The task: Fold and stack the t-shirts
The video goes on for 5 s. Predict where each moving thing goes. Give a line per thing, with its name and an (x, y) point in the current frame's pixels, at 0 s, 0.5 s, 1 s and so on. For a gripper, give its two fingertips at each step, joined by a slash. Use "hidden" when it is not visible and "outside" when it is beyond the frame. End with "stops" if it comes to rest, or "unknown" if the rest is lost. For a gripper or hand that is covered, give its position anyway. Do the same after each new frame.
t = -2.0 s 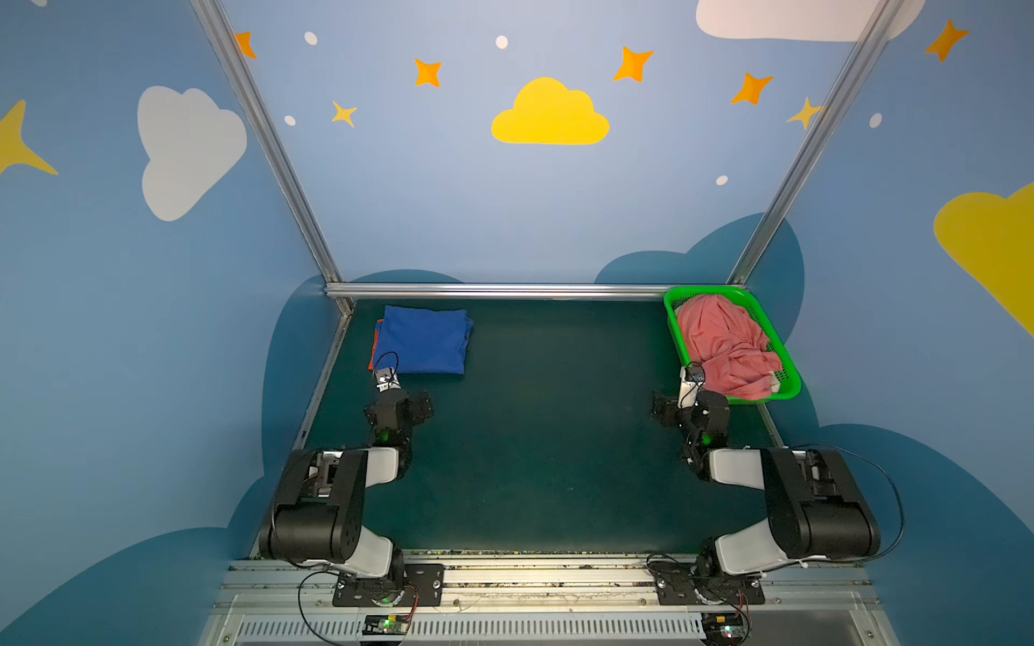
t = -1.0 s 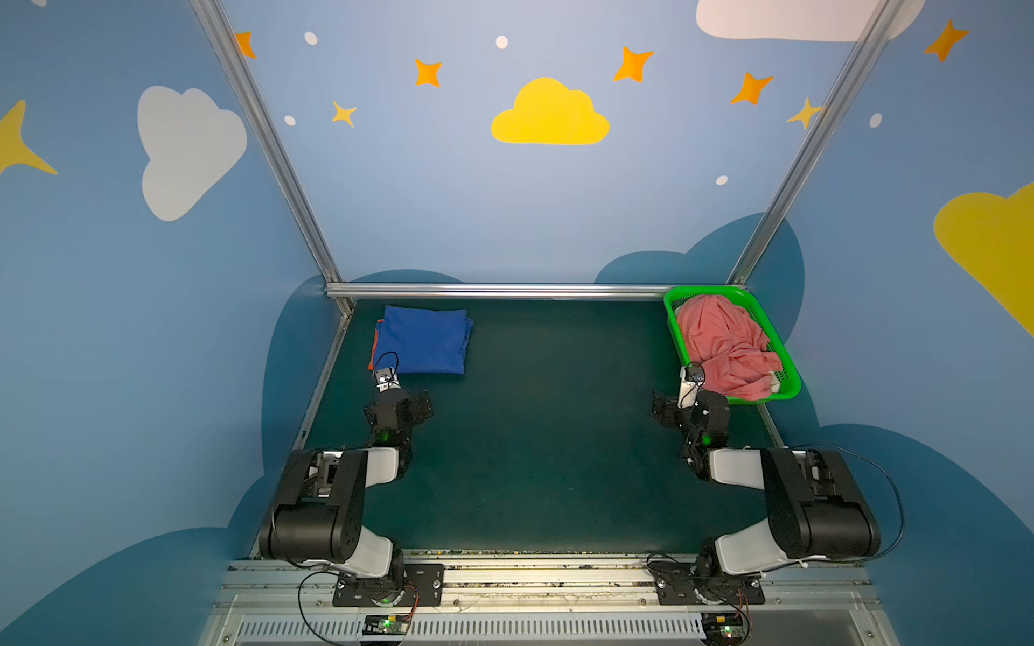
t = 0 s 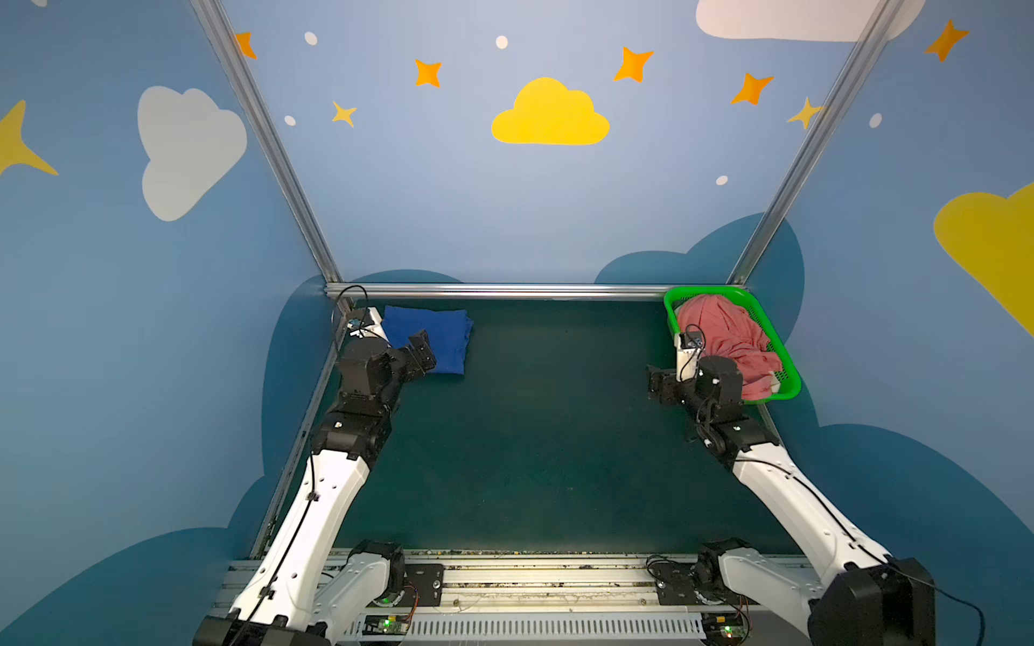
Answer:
pink t-shirt: (727, 346) (727, 346) (727, 346) (724, 335) (691, 339) (613, 367) (535, 394) (509, 428) stops
robot's left gripper: (387, 345)/(427, 335) (413, 362)/(447, 356) (414, 369)/(446, 364) (414, 371)/(446, 365) (418, 371)/(446, 366) (420, 370)/(446, 365) (418, 368)/(443, 364) (431, 376)/(455, 372) (470, 374)/(497, 375) (481, 386)/(497, 390) (491, 369)/(492, 369)
robot's right gripper: (650, 366)/(689, 363) (704, 336)/(739, 342) (698, 360)/(718, 365) (708, 354)/(708, 354) (725, 268)/(725, 268) (645, 174)/(645, 174) (587, 234)/(587, 234) (608, 408)/(608, 408) (613, 446)/(613, 446) (619, 442)/(619, 442) (625, 439)/(625, 439)

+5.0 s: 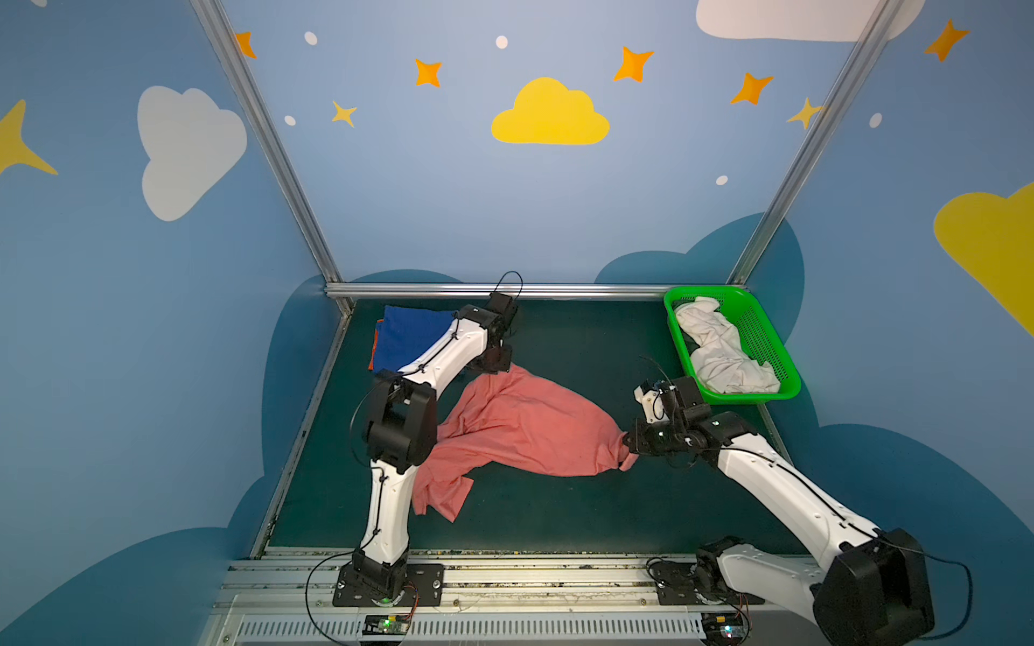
pink t-shirt: (515, 433) (531, 435) (546, 438) (538, 441) (530, 445) stops
robot's left gripper: (491, 369)/(492, 369) (481, 342)/(482, 343) (448, 430)/(460, 430) (452, 404)/(480, 402) (468, 428)/(494, 427) (476, 426)/(476, 426) (490, 449)/(496, 449) (456, 427)/(483, 424) (444, 417)/(462, 411) (451, 407)/(465, 402) (453, 417)/(469, 411)
robot's right gripper: (625, 439)/(625, 439) (647, 420)/(647, 420) (660, 432)/(660, 432) (653, 437)/(653, 437) (649, 438)/(649, 438) (647, 439)/(647, 439) stops

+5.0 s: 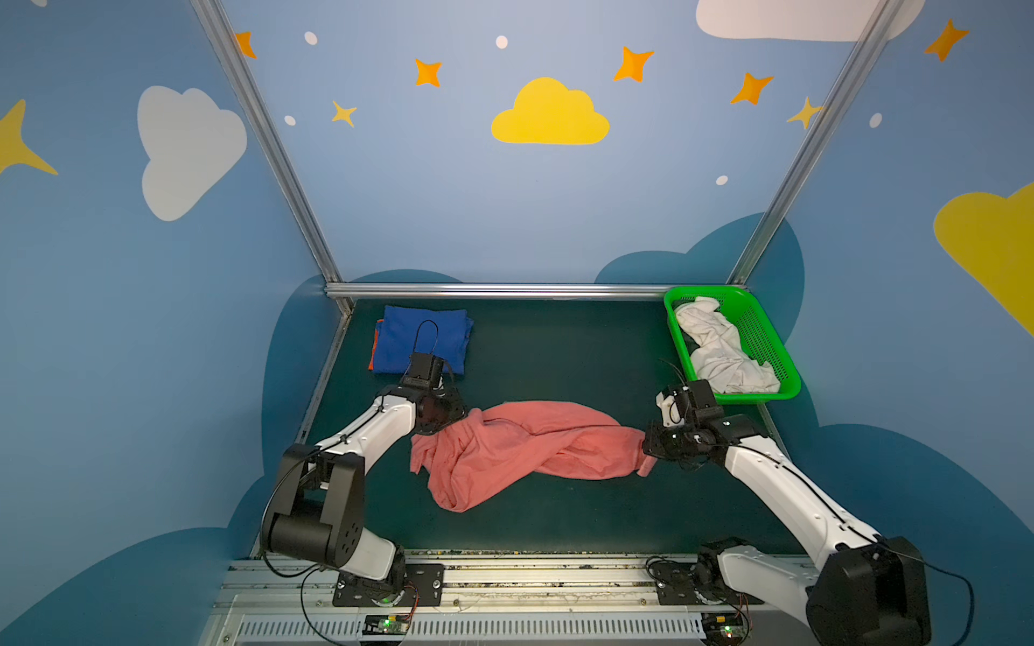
robot's left gripper: (453, 417)/(469, 411) (460, 412)/(468, 408) (462, 406)/(462, 406) (440, 355)/(440, 355) (438, 359)/(438, 359) (438, 360)/(439, 360) stops
robot's right gripper: (644, 444)/(644, 444) (644, 444)/(644, 444) (644, 445)/(644, 445) (651, 438)/(659, 439) (648, 426)/(670, 428) (634, 453)/(644, 453) (627, 456)/(642, 457) (633, 456)/(641, 457) (639, 453)/(639, 453) (636, 450)/(636, 450) (626, 459)/(636, 460)

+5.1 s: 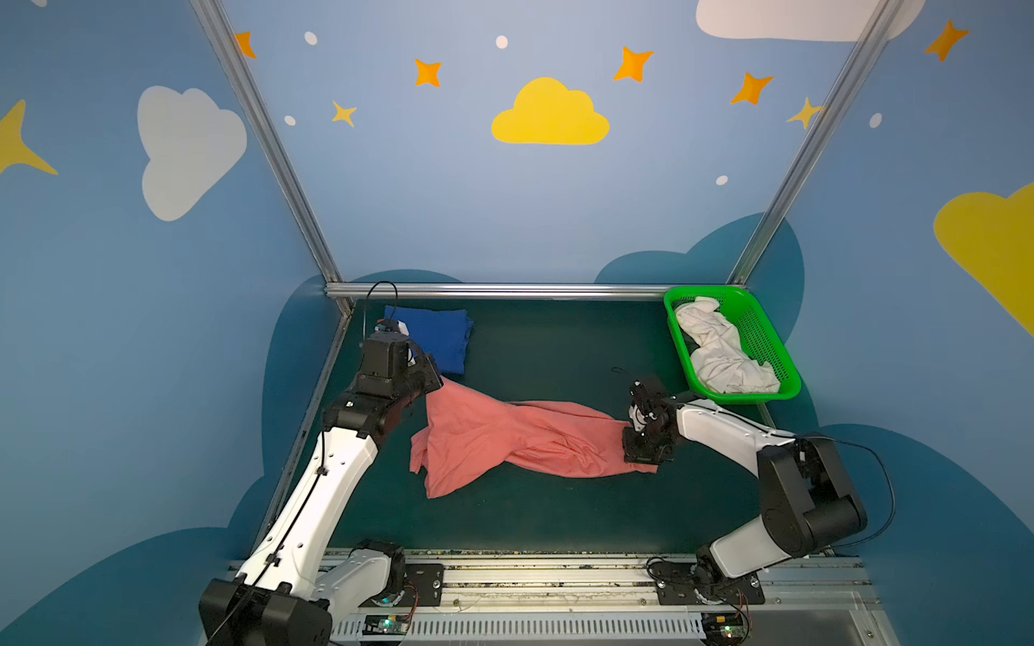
pink t-shirt: (517, 439) (515, 438) (512, 438) (510, 437) (508, 423) (513, 393) (536, 385) (549, 323) (536, 312) (548, 392) (546, 404)
robot's left gripper: (432, 365)/(433, 365) (427, 367)/(427, 366) (415, 369)/(415, 369) (413, 369)/(414, 369) (409, 343)/(409, 343) (377, 311)/(378, 311) (395, 234)/(395, 234) (395, 96)/(396, 96) (434, 287)/(434, 287) (454, 427)/(454, 427) (445, 450)/(466, 449)
robot's right gripper: (626, 459)/(637, 460) (627, 461)/(638, 461) (632, 461)/(640, 461) (639, 462)/(639, 462) (654, 403)/(654, 403) (698, 353)/(698, 353) (703, 296)/(703, 296) (732, 187)/(732, 187) (687, 327)/(687, 327) (664, 435)/(664, 435) (675, 454)/(676, 454)

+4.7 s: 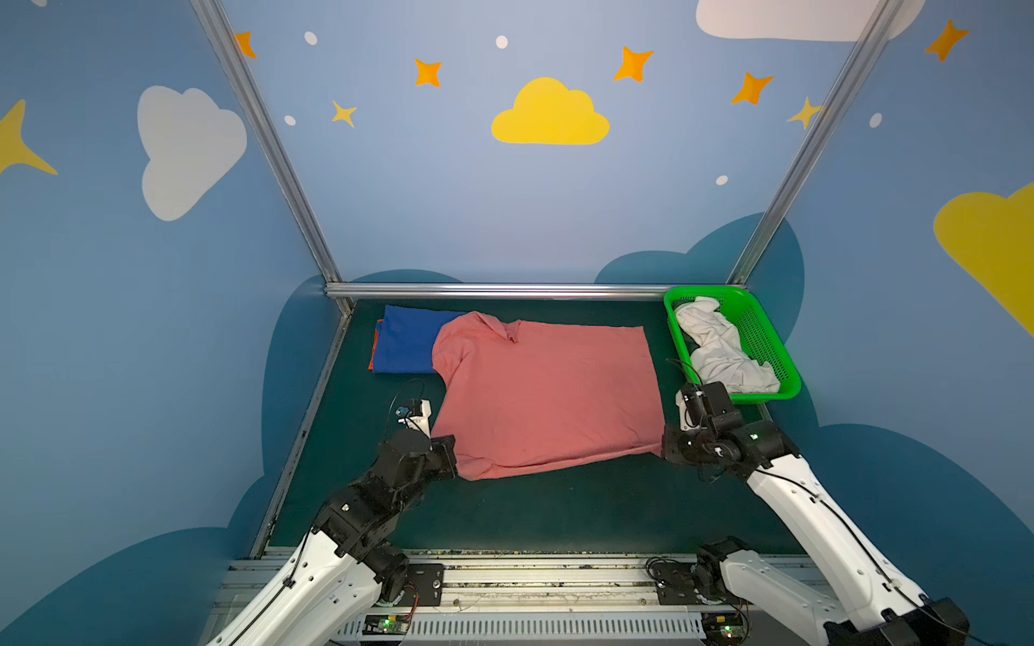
pink t-shirt: (548, 394) (544, 412) stops
robot's left gripper: (454, 440)/(455, 440) (436, 434)/(463, 432) (412, 419)/(439, 408) (425, 441)/(448, 424) (447, 436)/(447, 436) (484, 447)/(492, 448) (481, 423)/(512, 425) (434, 431)/(459, 419) (446, 422)/(454, 416) (443, 419)/(455, 411) (437, 416)/(437, 416)
robot's right gripper: (669, 445)/(669, 445) (668, 442)/(689, 444) (636, 415)/(659, 416) (608, 399)/(628, 402) (612, 406)/(630, 409) (613, 409)/(631, 412) (614, 411)/(632, 414) (614, 412)/(630, 414) (615, 416)/(632, 419) stops

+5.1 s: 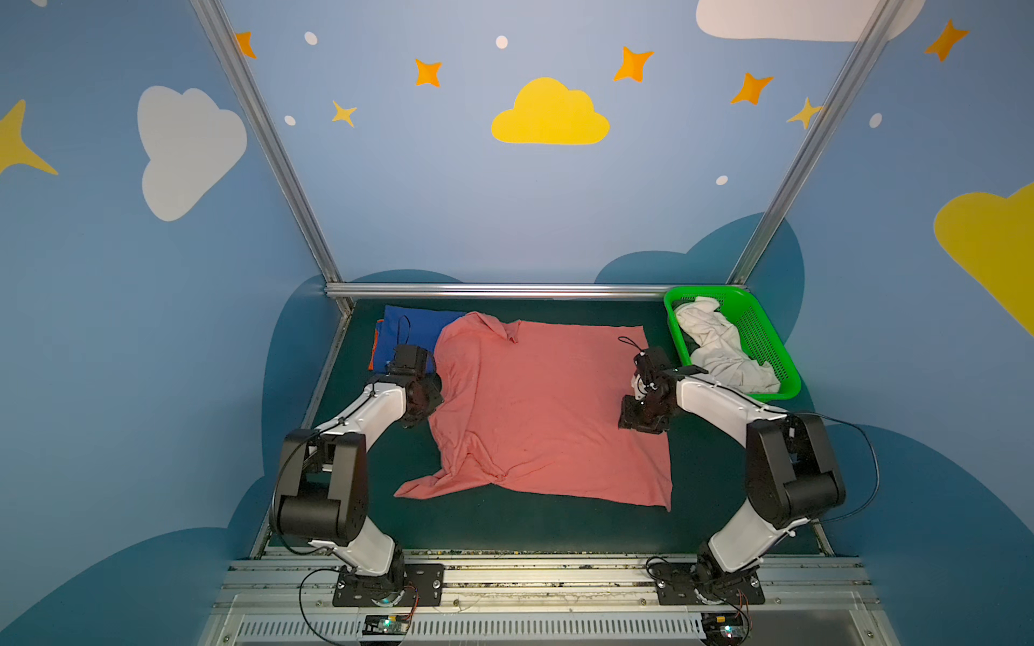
robot's left gripper: (428, 409)/(429, 409) (401, 390)/(401, 390) (395, 389)/(397, 389) (386, 373)/(407, 369) (466, 343)/(491, 340) (493, 329)/(515, 326) (499, 337)/(506, 336) (498, 331)/(511, 328) (506, 334)/(506, 333) (502, 327)/(502, 327) (496, 297)/(496, 297)
robot's right gripper: (619, 425)/(636, 428) (623, 431)/(640, 434) (626, 423)/(643, 425) (627, 406)/(645, 406) (630, 365)/(650, 367) (636, 391)/(656, 394) (641, 396)/(660, 399) (643, 399)/(664, 402) (645, 401)/(665, 405) (645, 407)/(664, 411) (642, 408)/(660, 412)

